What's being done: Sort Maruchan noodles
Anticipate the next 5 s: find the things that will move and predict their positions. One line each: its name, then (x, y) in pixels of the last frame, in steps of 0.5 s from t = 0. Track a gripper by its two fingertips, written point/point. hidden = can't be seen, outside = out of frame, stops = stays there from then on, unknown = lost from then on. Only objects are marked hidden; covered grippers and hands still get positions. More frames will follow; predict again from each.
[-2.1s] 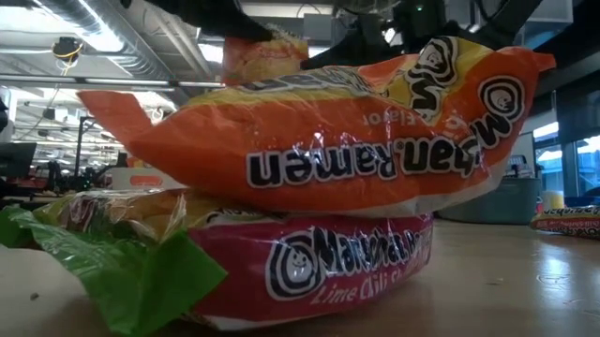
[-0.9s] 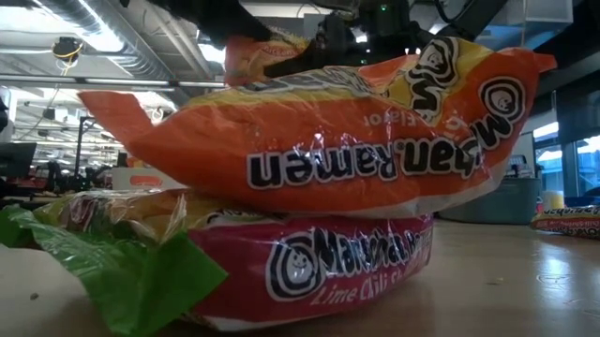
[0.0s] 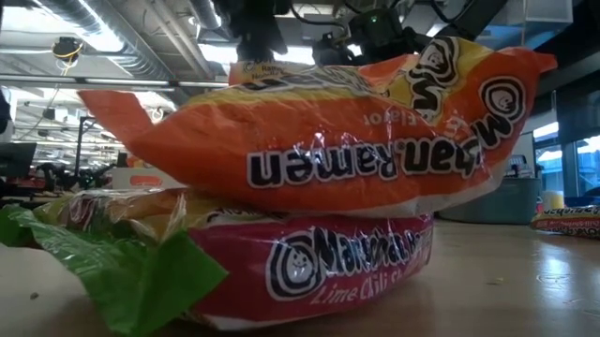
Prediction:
orange chicken ramen packet: (271, 93) (272, 96) (272, 97) (258, 100) (196, 92) (172, 133) (159, 152) (157, 164) (156, 173) stops
robot's left gripper: (280, 74)/(284, 54) (276, 103)/(280, 90) (278, 98)/(279, 94) (266, 94)/(266, 93) (202, 91)/(202, 91) (177, 142)/(177, 142) (166, 149)/(166, 150) (172, 156)/(172, 156) (175, 169)/(175, 170) (175, 168)/(174, 170) (189, 140)/(191, 141)
robot's right gripper: (269, 103)/(271, 107) (270, 105)/(271, 109) (269, 101)/(271, 110) (294, 82)/(296, 92) (321, 113)/(322, 124) (321, 113)/(322, 125) (321, 114)/(322, 126) (320, 126)/(321, 137) (320, 126)/(321, 137) (320, 125)/(321, 136) (319, 121)/(319, 133)

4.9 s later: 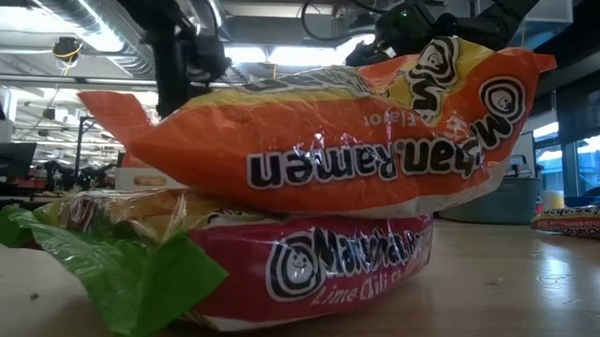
orange chicken ramen packet: (336, 135) (336, 135) (336, 135) (338, 135) (354, 139) (392, 147) (413, 147) (367, 114) (318, 127) (312, 178) (318, 193)
pink and green lime chili shrimp ramen packet: (225, 256) (225, 256) (225, 256) (226, 256) (244, 253) (287, 244) (321, 237) (323, 237) (323, 237) (335, 238) (338, 238)
robot's left gripper: (182, 149)/(182, 152) (233, 93)/(231, 79) (212, 74)/(200, 50) (188, 82)/(152, 30) (269, 145)/(258, 97) (321, 152)/(334, 119) (326, 152)/(340, 122) (288, 76)/(288, 31) (224, 106)/(216, 104) (262, 122)/(257, 129) (271, 151)/(268, 156)
robot's right gripper: (319, 122)/(320, 134) (319, 99)/(315, 118) (335, 97)/(328, 127) (448, 17)/(406, 99) outside/(445, 90) (450, 62)/(438, 145) (417, 106)/(415, 132) (389, 60)/(389, 61) (309, 73)/(309, 73) (311, 154)/(311, 154) (354, 152)/(348, 163)

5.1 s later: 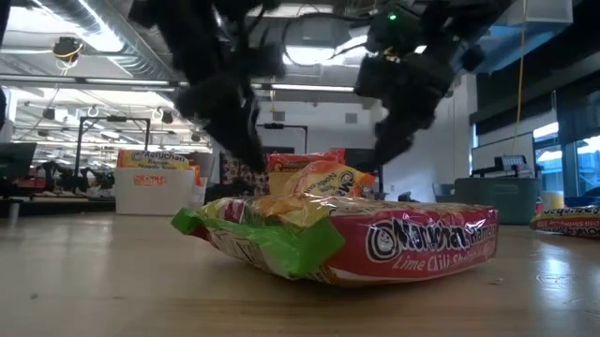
robot's left gripper: (265, 166)/(262, 171) (280, 204)/(278, 202) (252, 203)/(248, 206) (281, 227)/(278, 228) (270, 191)/(266, 188) (285, 216)/(283, 218) (290, 231)/(289, 234) (294, 228)/(294, 231) (306, 219)/(306, 220) (235, 217)/(228, 214) (303, 173)/(306, 169)
robot's right gripper: (374, 149)/(368, 163) (392, 185)/(392, 193) (386, 180)/(388, 190) (360, 180)/(372, 201) (369, 161)/(379, 186) (366, 202)/(375, 223) (340, 179)/(347, 205) (317, 139)/(321, 168) (315, 157)/(324, 182) (328, 157)/(336, 181) (331, 176)/(344, 207)

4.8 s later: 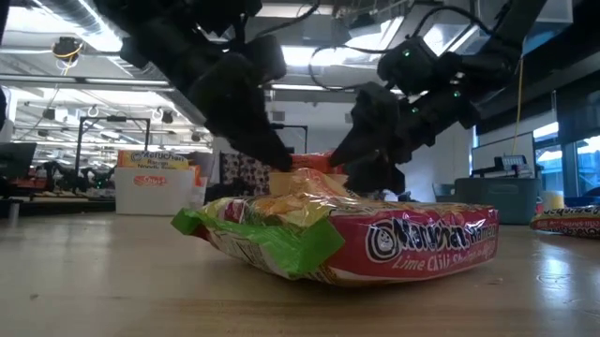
orange chicken ramen packet: (320, 200) (328, 203) (329, 202) (328, 197) (307, 179) (288, 168) (277, 163) (273, 161) (270, 161) (253, 153) (217, 137)
robot's left gripper: (290, 168)/(291, 165) (292, 221)/(295, 224) (297, 225)/(300, 228) (297, 224)/(300, 227) (283, 123)/(281, 114) (277, 109)/(279, 90) (277, 145)/(277, 125) (277, 149)/(276, 136) (276, 146)/(275, 140) (265, 133)/(265, 132) (236, 121)/(236, 121)
robot's right gripper: (326, 159)/(336, 186) (333, 181)/(344, 216) (315, 168)/(326, 208) (314, 181)/(319, 199) (306, 173)/(307, 179) (281, 158)/(281, 161) (271, 141)/(271, 143) (271, 140)/(271, 142) (271, 140)/(272, 144) (308, 106)/(307, 111) (314, 116)/(314, 119)

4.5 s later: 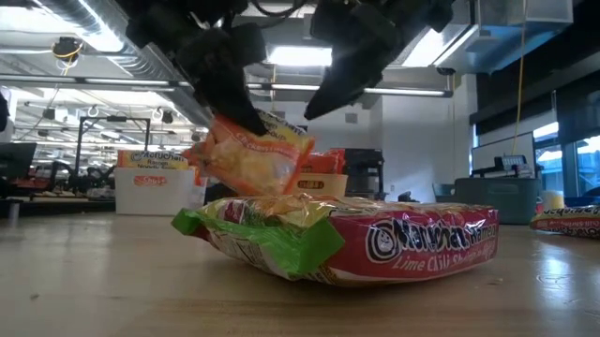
orange chicken ramen packet: (253, 153) (217, 137) (181, 121) (162, 126) (160, 148) (169, 164) (150, 176) (145, 178) stops
white plastic bin: (160, 191) (160, 191) (160, 191) (160, 191) (160, 191) (160, 191) (157, 191) (155, 191) (152, 191) stops
robot's left gripper: (265, 133)/(265, 132) (236, 121)/(236, 121) (190, 100)/(190, 100) (177, 108)/(177, 109) (176, 128)/(176, 128) (185, 146)/(185, 146) (163, 163)/(163, 164) (162, 177)/(163, 178) (157, 187)/(157, 188) (159, 171)/(164, 176) (208, 120)/(212, 119)
robot's right gripper: (308, 106)/(307, 111) (314, 116)/(314, 119) (319, 120)/(318, 123) (318, 119)/(317, 123) (317, 119)/(317, 122) (319, 119)/(318, 123) (319, 119)/(318, 123) (319, 116)/(317, 120) (320, 117)/(318, 121) (321, 118)/(319, 122) (316, 114)/(315, 118)

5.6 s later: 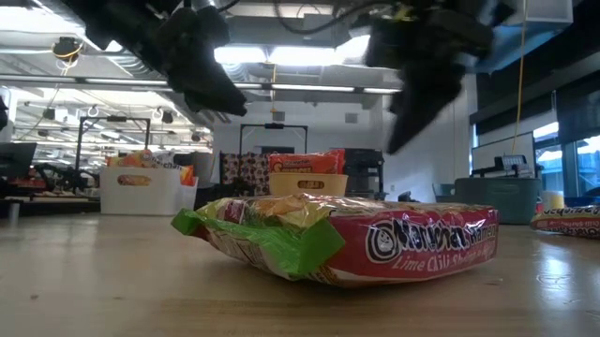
robot's left gripper: (245, 111)/(244, 102) (266, 142)/(264, 134) (267, 164)/(265, 158) (274, 155)/(272, 149) (280, 146)/(280, 138) (287, 135)/(289, 125) (297, 178)/(303, 170) (288, 206)/(296, 203) (301, 188)/(309, 181) (316, 207)/(323, 201) (305, 201)/(315, 198)
robot's right gripper: (394, 138)/(390, 144) (558, 140)/(555, 147) outside (483, 198)/(483, 204) (361, 160)/(363, 169) (384, 170)/(387, 175) (387, 192)/(389, 197) (408, 189)/(407, 197) (388, 150)/(387, 160) (389, 199)/(391, 201) (403, 175)/(403, 183)

